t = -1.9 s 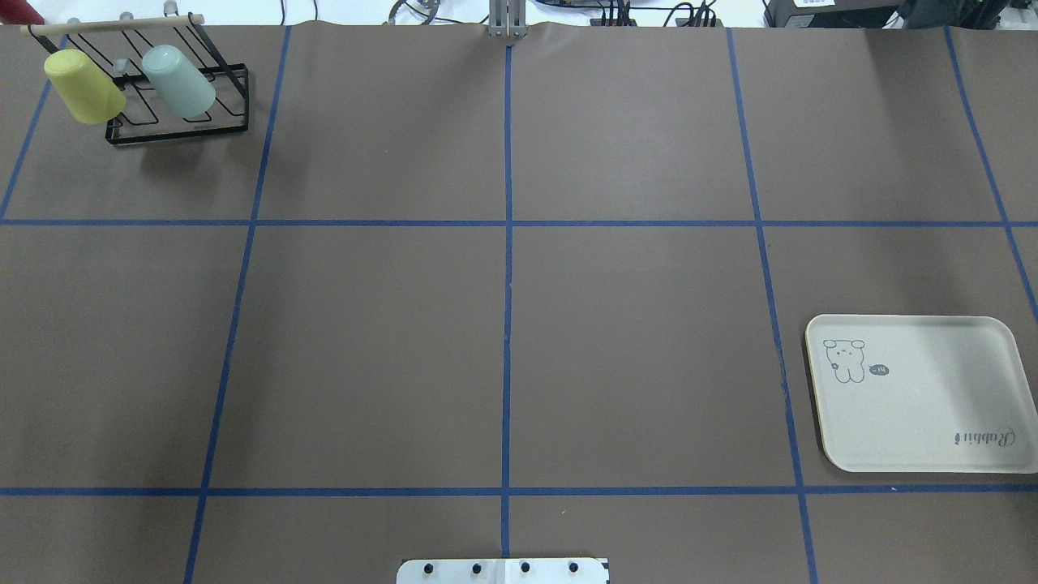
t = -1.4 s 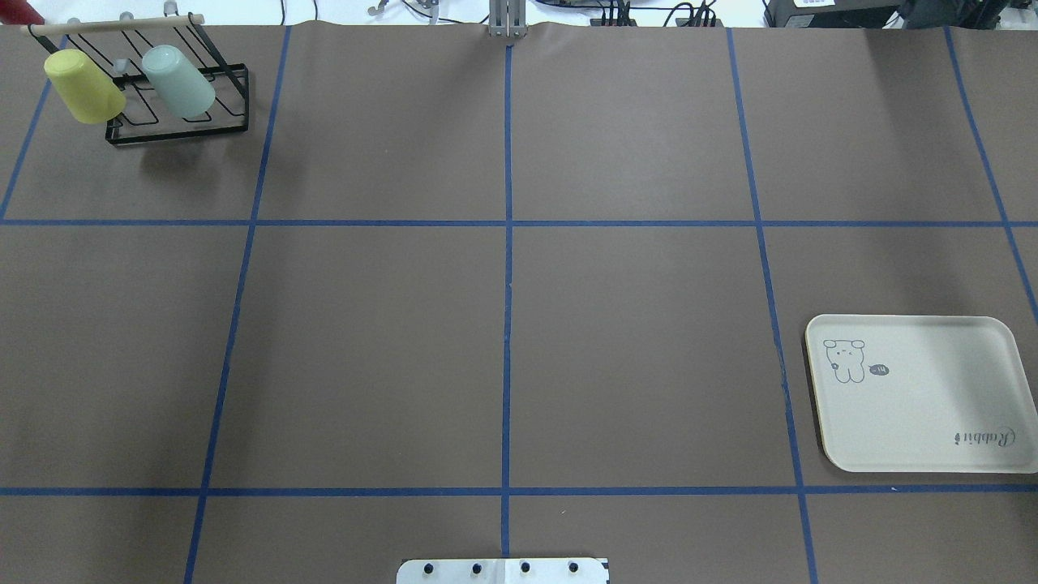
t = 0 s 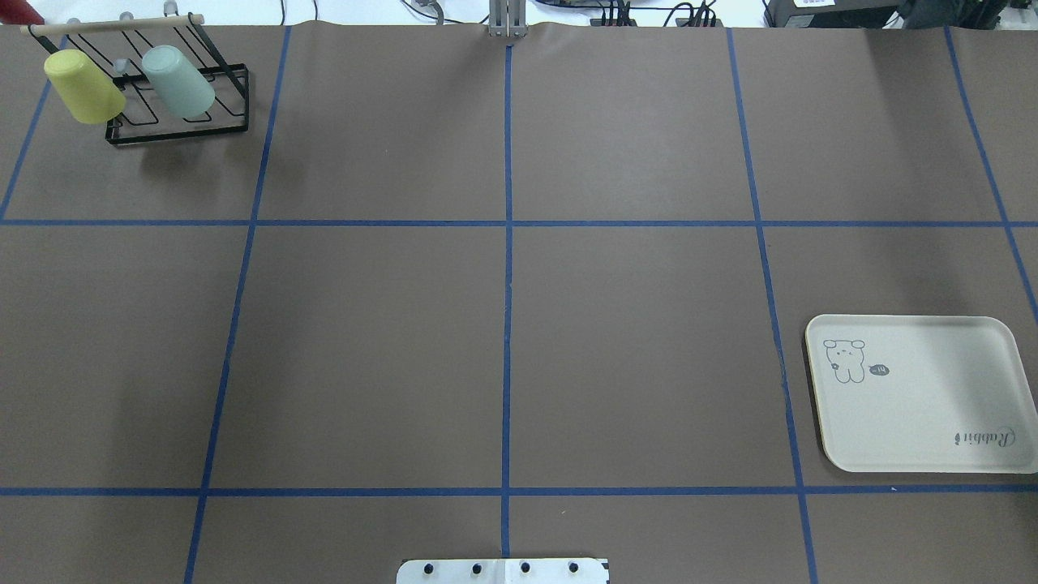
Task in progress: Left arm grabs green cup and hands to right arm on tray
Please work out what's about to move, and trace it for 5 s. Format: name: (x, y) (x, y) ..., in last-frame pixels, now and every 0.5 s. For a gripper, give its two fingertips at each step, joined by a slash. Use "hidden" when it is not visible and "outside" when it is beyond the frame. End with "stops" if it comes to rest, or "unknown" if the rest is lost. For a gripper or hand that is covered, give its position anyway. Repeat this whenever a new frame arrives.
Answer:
pale green cup: (177, 81) (177, 81) (177, 81) (177, 81) (177, 81) (177, 81) (177, 81) (177, 81) (172, 66) (150, 50) (131, 35)
robot's left gripper: outside outside/(44, 145) (90, 101)/(155, 96) (124, 80)/(187, 80) (131, 81)/(193, 82) (140, 75)/(201, 76) (143, 75)/(202, 75) (145, 75)/(201, 76) (148, 66)/(192, 66) (117, 41)/(164, 41) (92, 25)/(147, 23)

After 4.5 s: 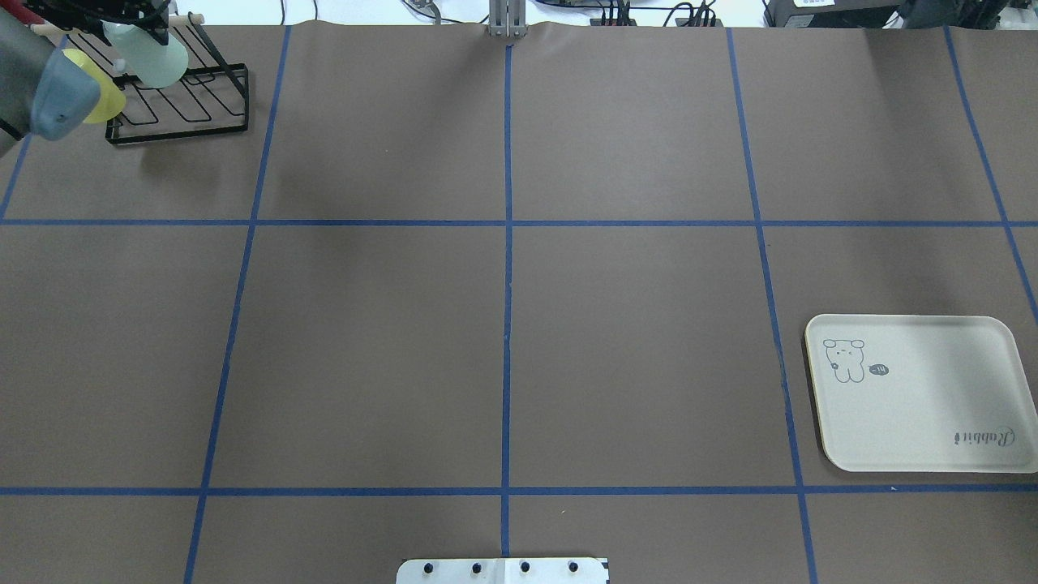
pale green cup: (148, 49) (130, 34) (205, 72) (360, 154) (442, 176) (488, 161) (523, 166) (553, 172) (579, 172) (599, 182) (615, 193)
robot's left gripper: (115, 40)/(162, 40) (93, 24)/(148, 22) (199, 84)/(250, 66) (348, 181)/(394, 144) (414, 197)/(452, 144) (461, 188)/(484, 115) (508, 207)/(521, 120) (532, 219)/(542, 131) (563, 217)/(569, 125) (586, 231)/(591, 140) (592, 241)/(598, 150)
robot's right gripper: outside outside (1000, 199)/outside (859, 182)/(908, 188) (749, 180)/(783, 207) (677, 166)/(702, 208) (626, 172)/(631, 230) (618, 168)/(615, 233) (619, 186)/(609, 248) (617, 209)/(605, 260) (614, 226)/(606, 252)

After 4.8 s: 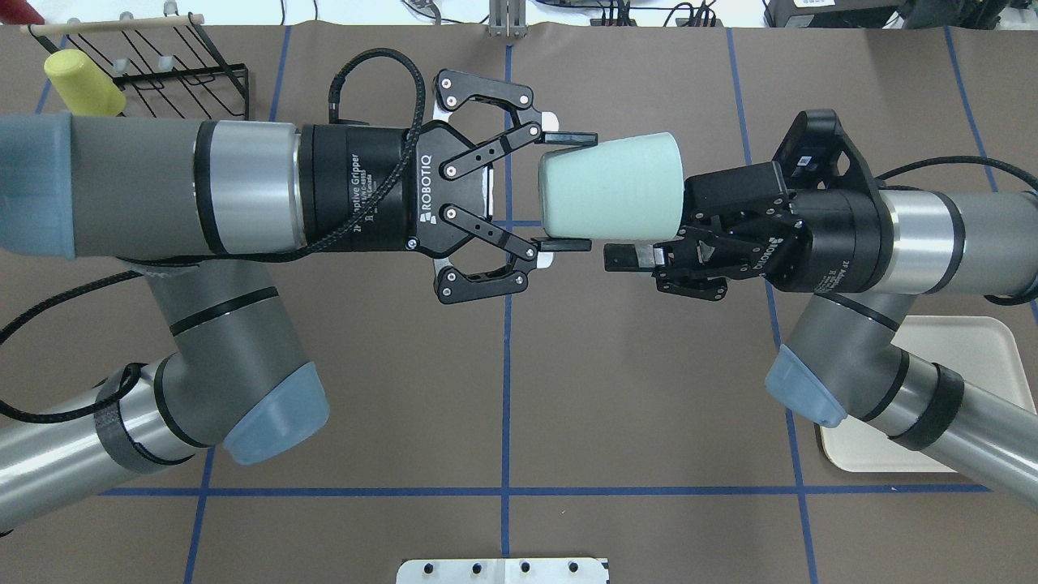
pale green cup: (611, 188) (621, 201) (645, 207) (713, 206) (799, 229) (840, 262) (873, 303) (906, 344) (933, 376) (943, 381) (945, 381)
robot's left gripper: (590, 236)/(595, 146) (597, 253)/(603, 161) (589, 268)/(598, 141) (560, 253)/(579, 134) (510, 219)/(534, 113) (489, 202)/(516, 106) (483, 203)/(512, 113) stops
robot's right gripper: (614, 219)/(604, 256) (615, 238)/(613, 244) (626, 237)/(625, 240) (713, 227)/(712, 229) (809, 251)/(809, 253) (863, 280)/(865, 281) (923, 327)/(925, 327) (940, 371)/(942, 371) (949, 380)/(951, 380) (961, 384)/(963, 385) (959, 379)/(989, 382)

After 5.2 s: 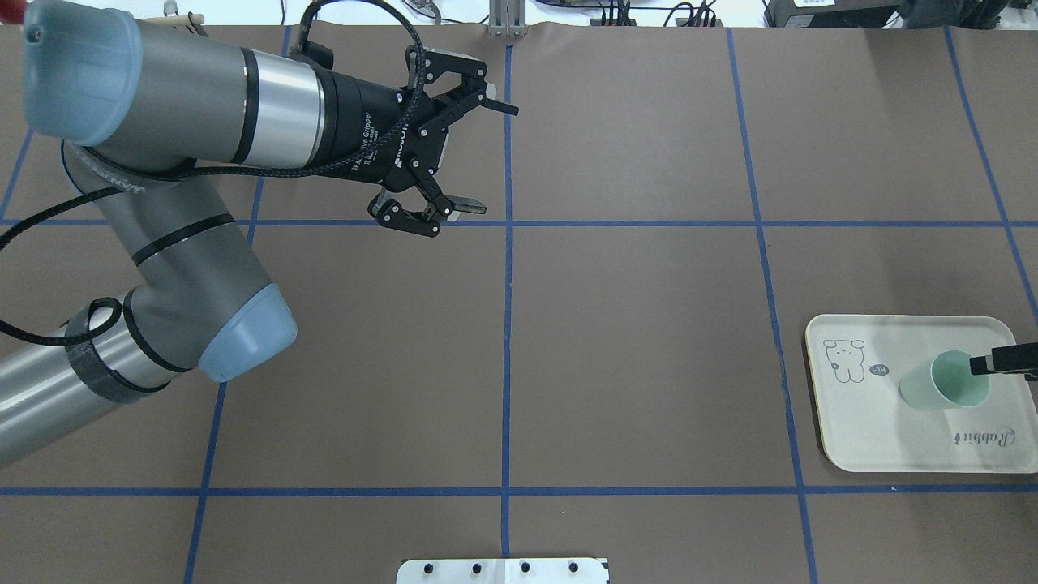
robot's left gripper: (483, 202)/(512, 115) (437, 198)/(476, 124) (248, 158)/(302, 111) (22, 140)/(94, 136) outside outside outside outside outside outside outside
robot's right gripper: (971, 368)/(1015, 373) (1005, 317)/outside outside outside outside outside outside outside stops

